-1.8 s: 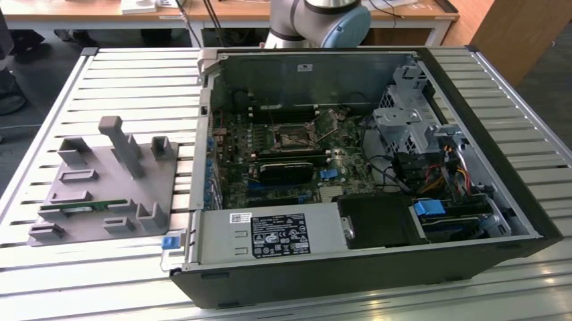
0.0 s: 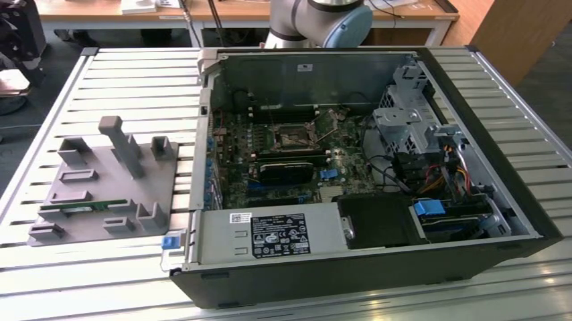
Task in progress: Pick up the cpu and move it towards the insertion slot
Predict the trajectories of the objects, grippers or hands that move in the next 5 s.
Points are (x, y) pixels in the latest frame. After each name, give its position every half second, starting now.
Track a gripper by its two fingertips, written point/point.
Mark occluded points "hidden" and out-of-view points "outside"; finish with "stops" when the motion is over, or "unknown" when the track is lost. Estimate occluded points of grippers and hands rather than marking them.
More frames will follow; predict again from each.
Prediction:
square silver CPU: (9, 84) (12, 83) (16, 83) (20, 82) (23, 82) (26, 82) (30, 81) (33, 81) (36, 80) (40, 79) (43, 79)
black two-finger gripper: (0, 84)/(32, 81) (0, 84)/(36, 81) (0, 84)/(40, 81) (1, 84)/(44, 81) (1, 85)/(47, 81) (4, 85)/(51, 81) (7, 84)/(55, 81) (11, 84)/(58, 81) (14, 84)/(62, 80) (18, 84)/(66, 80) (21, 84)/(69, 80)

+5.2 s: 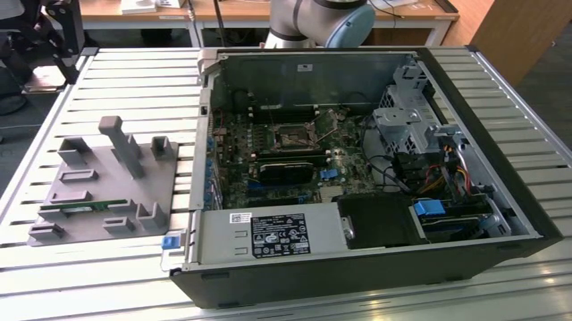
square silver CPU: (45, 79) (48, 79) (52, 79) (56, 79) (61, 78) (67, 78) (73, 78) (79, 78) (82, 78) (87, 78) (89, 78)
black two-finger gripper: (22, 84)/(71, 80) (26, 83)/(74, 80) (29, 83)/(78, 80) (34, 83)/(82, 80) (39, 82)/(87, 80) (44, 82)/(92, 80) (51, 82)/(98, 80) (56, 82)/(103, 79) (61, 82)/(107, 79) (65, 81)/(111, 79) (69, 81)/(114, 79)

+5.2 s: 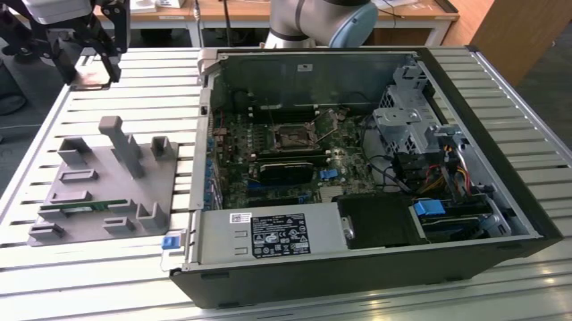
square silver CPU: (90, 78) (93, 78) (94, 78) (97, 78) (100, 78) (103, 78) (105, 78) (108, 78) (111, 78) (114, 78) (116, 78)
black two-finger gripper: (70, 81)/(114, 79) (72, 81)/(117, 79) (74, 81)/(118, 79) (77, 81)/(121, 79) (79, 81)/(123, 79) (82, 81)/(126, 79) (85, 81)/(129, 79) (87, 81)/(131, 79) (90, 81)/(134, 79) (93, 81)/(137, 79) (96, 81)/(140, 79)

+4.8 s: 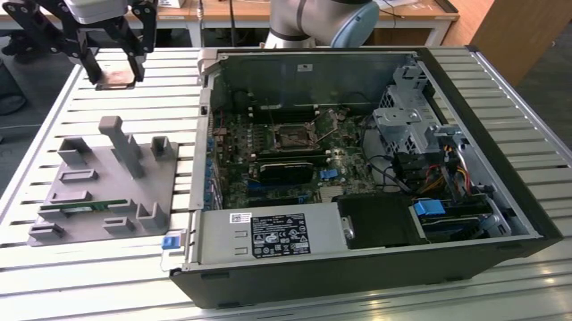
square silver CPU: (115, 78) (118, 78) (120, 78) (123, 78) (125, 78) (128, 78) (130, 78) (132, 78) (135, 77) (139, 77) (143, 76)
black two-finger gripper: (95, 81)/(139, 79) (98, 81)/(141, 79) (100, 81)/(144, 79) (103, 81)/(146, 79) (105, 81)/(149, 79) (107, 81)/(151, 79) (109, 81)/(153, 79) (112, 81)/(155, 79) (115, 81)/(158, 79) (118, 81)/(161, 79) (122, 81)/(165, 79)

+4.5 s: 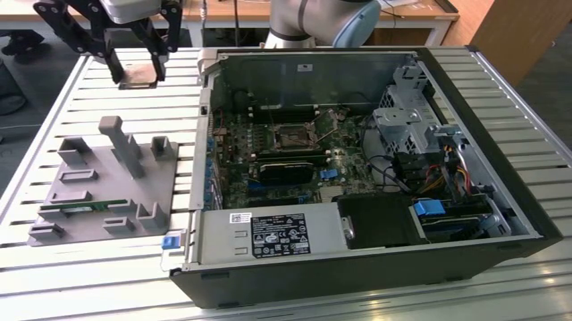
square silver CPU: (139, 77) (143, 76) (147, 75) (152, 75) (156, 74) (160, 72) (164, 71) (168, 69) (173, 68) (176, 66) (180, 64)
black two-finger gripper: (118, 81)/(161, 79) (122, 81)/(165, 79) (127, 80)/(169, 78) (131, 80)/(174, 78) (136, 79)/(178, 77) (140, 77)/(182, 76) (144, 76)/(186, 74) (149, 74)/(190, 72) (153, 72)/(194, 70) (157, 70)/(197, 69) (161, 69)/(201, 67)

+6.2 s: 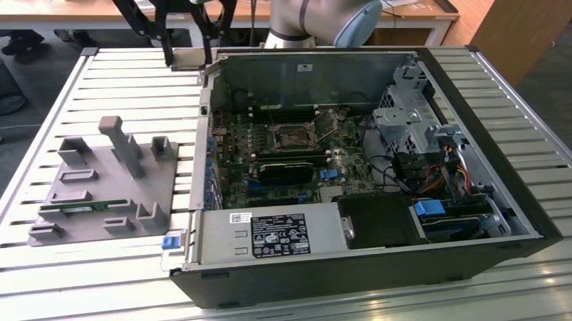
square silver CPU: (189, 60) (192, 58) (196, 55) (199, 54) (205, 52) (211, 51) (217, 51) (223, 50) (228, 50) (233, 49) (237, 49)
black two-finger gripper: (170, 64)/(209, 62) (173, 63)/(212, 61) (177, 61)/(215, 59) (180, 59)/(218, 57) (185, 58)/(224, 56) (192, 57)/(229, 55) (198, 56)/(236, 54) (204, 55)/(241, 54) (209, 54)/(247, 53) (215, 54)/(252, 53) (219, 54)/(256, 53)

